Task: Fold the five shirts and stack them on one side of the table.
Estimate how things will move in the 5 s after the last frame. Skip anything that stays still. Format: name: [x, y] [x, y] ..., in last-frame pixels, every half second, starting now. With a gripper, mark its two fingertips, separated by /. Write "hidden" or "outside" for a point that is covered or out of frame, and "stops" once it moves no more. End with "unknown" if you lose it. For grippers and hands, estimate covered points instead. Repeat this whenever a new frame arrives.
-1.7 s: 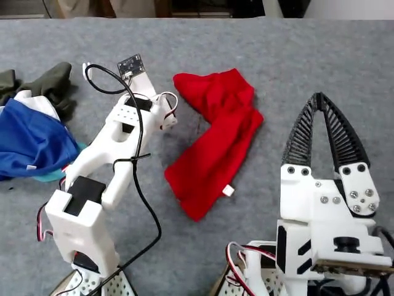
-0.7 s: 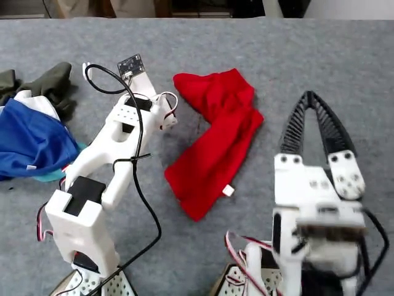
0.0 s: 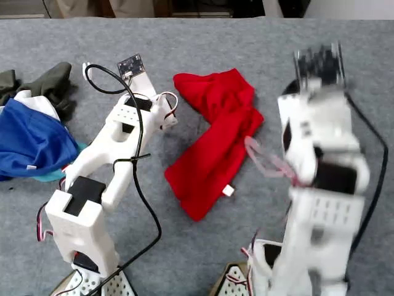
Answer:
red shirt: [215, 139] [215, 139] [215, 139] [215, 139] [228, 130] [254, 124] [282, 135] [305, 146] stops
left gripper: [148, 126]/[153, 125] [148, 127]/[153, 125] [148, 127]/[153, 126] [148, 127]/[153, 126] [148, 127]/[153, 126] [149, 128]/[154, 126] [193, 142]/[198, 143] [236, 160]/[244, 162] [253, 165]/[268, 168] [255, 166]/[273, 169] [250, 163]/[269, 166]
right gripper: [292, 86]/[298, 85] [273, 91]/[283, 88] [254, 96]/[268, 91] [250, 100]/[257, 98] [280, 94]/[285, 94] [325, 92]/[329, 93] [365, 120]/[369, 122] outside outside outside outside

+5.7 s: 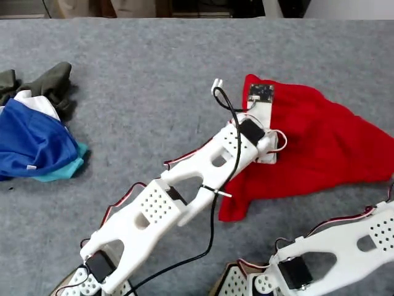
red shirt: [305, 146] [305, 146] [305, 147] [304, 147] [295, 143] [261, 129] [241, 136] [220, 143] [204, 149] [200, 146] [197, 148]
left gripper: [243, 157]/[262, 158] [244, 157]/[261, 160] [245, 157]/[259, 161] [250, 160]/[255, 162] [237, 152]/[242, 154] [191, 126]/[195, 127] [164, 139]/[167, 142] [136, 153]/[140, 156] [114, 163]/[118, 166] [111, 158]/[114, 161] [103, 161]/[111, 166]
right gripper: outside outside outside outside outside outside outside outside [355, 145]/[372, 141] [343, 139]/[360, 136] [324, 129]/[339, 128]

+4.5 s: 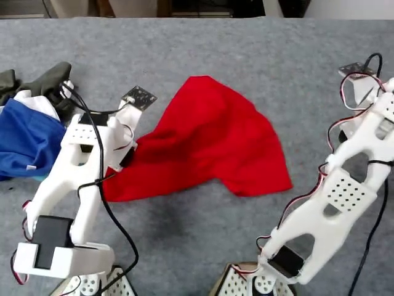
red shirt: [200, 146] [197, 148] [196, 150] [195, 152] [195, 152] [195, 152] [195, 152] [195, 152] [198, 147] stops
left gripper: [111, 158]/[114, 161] [103, 161]/[111, 166] [111, 164]/[116, 175] [118, 166]/[122, 184] [105, 174]/[108, 195] [114, 175]/[115, 195] [121, 178]/[119, 197] [111, 191]/[111, 197] [118, 160]/[121, 163] [113, 160]/[117, 166] [103, 161]/[112, 171]
right gripper: [343, 139]/[360, 136] [324, 129]/[339, 128] [325, 126]/[336, 125] [325, 122]/[332, 122] stops

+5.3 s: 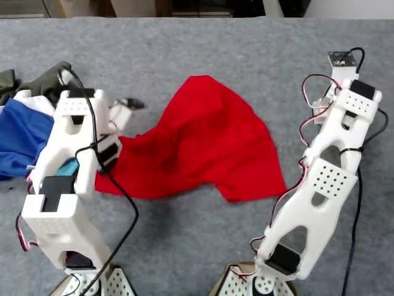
red shirt: [195, 148] [195, 148] [195, 148] [195, 148] [195, 148] [195, 148] [195, 148] [195, 147] [192, 144] [180, 133] [177, 137]
left gripper: [97, 162]/[108, 173] [101, 157]/[113, 168] [107, 161]/[122, 169] [106, 161]/[125, 165] [104, 160]/[123, 162] [106, 164]/[125, 164] [108, 166]/[127, 165] [112, 162]/[123, 162] [113, 146]/[117, 146] [94, 119]/[102, 118] [81, 143]/[93, 139]

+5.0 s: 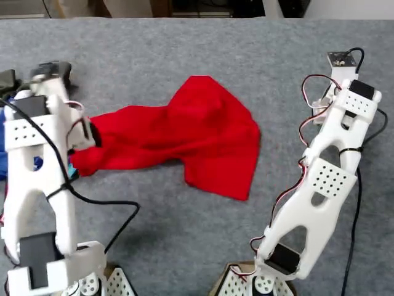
left gripper: [81, 143]/[93, 139] [81, 148]/[104, 134] [73, 140]/[91, 130] [74, 139]/[91, 129] [78, 138]/[90, 131] [82, 137]/[89, 134] [78, 129]/[83, 127] [82, 120]/[87, 117] [92, 123]/[97, 122] [91, 132]/[96, 131] [87, 136]/[92, 134]
right gripper: [325, 123]/[331, 123] [325, 123]/[331, 123] [325, 123]/[331, 123] [325, 123]/[331, 123] [325, 123]/[331, 123] [325, 123]/[331, 123] [325, 123]/[331, 123] [326, 122]/[332, 121] [333, 115]/[339, 112] [301, 136]/[305, 127] [255, 170]/[256, 155]

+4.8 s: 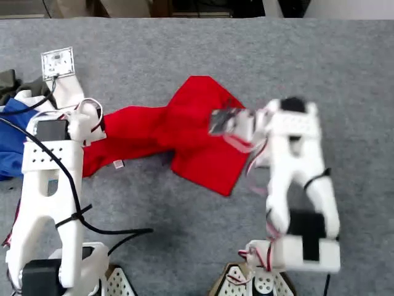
left gripper: [90, 136]/[95, 134] [83, 136]/[87, 133] [76, 139]/[80, 137] [76, 140]/[81, 138] [76, 140]/[81, 138] [76, 140]/[81, 138] [77, 141]/[81, 138] [77, 141]/[82, 139] [78, 141]/[82, 139] [78, 141]/[82, 139] [86, 132]/[90, 130]
right gripper: [267, 160]/[268, 147] [238, 184]/[239, 166] [237, 196]/[235, 175] [233, 196]/[230, 176] [232, 191]/[230, 174] [233, 186]/[233, 179] [234, 185]/[234, 181] [234, 196]/[234, 192] [236, 192]/[236, 188] [237, 184]/[237, 180] [247, 154]/[249, 150]

